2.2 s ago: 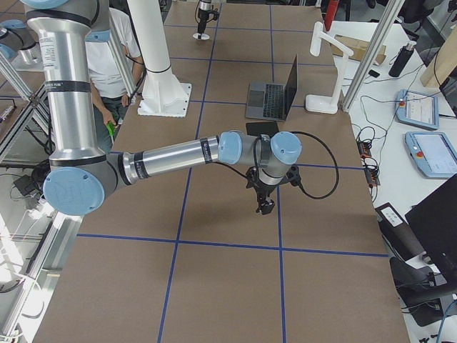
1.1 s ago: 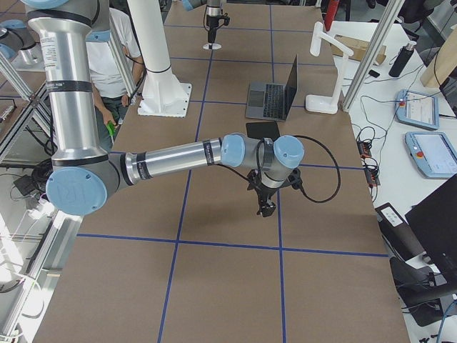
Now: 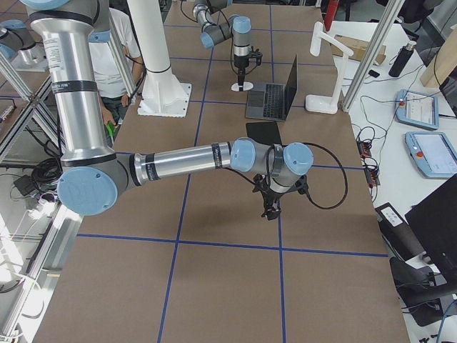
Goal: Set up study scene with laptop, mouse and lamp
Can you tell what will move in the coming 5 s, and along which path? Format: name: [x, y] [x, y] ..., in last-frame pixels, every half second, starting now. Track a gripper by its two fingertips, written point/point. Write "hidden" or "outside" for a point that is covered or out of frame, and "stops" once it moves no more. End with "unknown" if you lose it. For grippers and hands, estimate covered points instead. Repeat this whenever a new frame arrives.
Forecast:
white computer mouse: [242, 86] [254, 105] [259, 115] [259, 122] [260, 128] [260, 131] stops
robot's left gripper: [242, 87]/[241, 92] [254, 104]/[254, 112] [261, 115]/[262, 123] [263, 122]/[264, 130] [260, 128]/[261, 135] [260, 129]/[261, 137] [260, 128]/[262, 137] [264, 120]/[266, 129] [267, 89]/[267, 98] [264, 51]/[262, 57] [261, 17]/[256, 22]
robot's right gripper: [256, 193]/[264, 215] [256, 192]/[264, 215] [256, 192]/[264, 214] [256, 191]/[263, 214] [255, 191]/[263, 214] [256, 190]/[263, 213] [255, 190]/[263, 213] [256, 190]/[264, 212] [260, 188]/[268, 210] [265, 190]/[273, 212] [263, 203]/[270, 226]

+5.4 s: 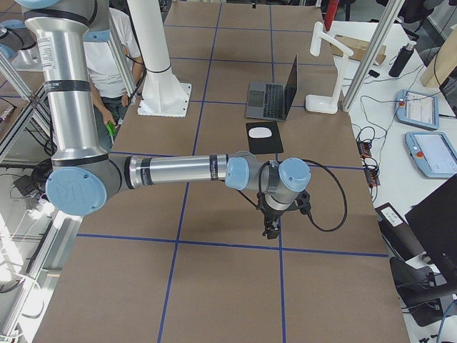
robot's left gripper: [258, 5]/[254, 10] outside/[254, 5] outside/[253, 5] [253, 0]/[251, 6] outside/[252, 5] stops
robot's right gripper: [259, 210]/[265, 234] [253, 218]/[258, 243] [256, 220]/[260, 244] [260, 217]/[264, 242] [262, 214]/[265, 238] [258, 215]/[260, 239] [257, 216]/[258, 240] stops

